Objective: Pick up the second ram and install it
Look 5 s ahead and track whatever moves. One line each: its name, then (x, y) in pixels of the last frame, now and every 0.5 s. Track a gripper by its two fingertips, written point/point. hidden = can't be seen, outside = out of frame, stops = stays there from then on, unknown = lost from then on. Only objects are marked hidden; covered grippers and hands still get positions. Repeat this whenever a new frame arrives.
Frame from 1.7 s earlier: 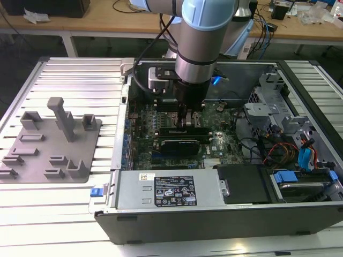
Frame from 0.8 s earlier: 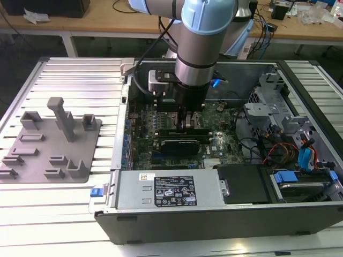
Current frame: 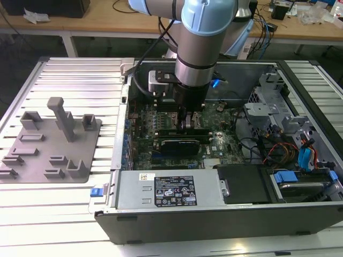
gripper: (178, 138)/(178, 138) (178, 136)/(178, 138) (179, 133)/(179, 135) (180, 133)/(181, 134) (181, 133)/(181, 133) (184, 133)/(184, 133) (184, 133)/(184, 133) (184, 133)/(184, 133) (184, 133)/(184, 133) (190, 133)/(190, 133) (195, 133)/(195, 133)

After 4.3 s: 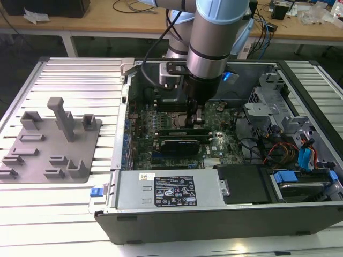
gripper: (187, 133)/(187, 133) (193, 133)/(193, 133) (199, 133)/(199, 133) (201, 133)/(201, 133) (205, 134)/(205, 134) (205, 135)/(205, 135) (205, 136)/(205, 136) (205, 136)/(205, 136) (205, 134)/(205, 134) (203, 134)/(203, 134) (189, 134)/(189, 134)

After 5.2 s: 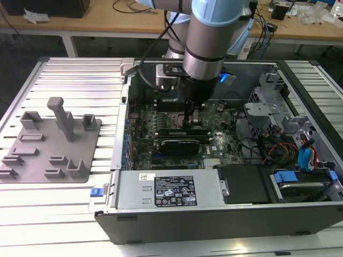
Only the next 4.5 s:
gripper: (183, 134)/(183, 134) (173, 134)/(173, 134) (172, 134)/(172, 134) (171, 135)/(171, 135) (171, 136)/(171, 136) (171, 137)/(171, 137) (171, 137)/(171, 137) (171, 133)/(171, 133) (175, 133)/(175, 133) (184, 133)/(184, 133)

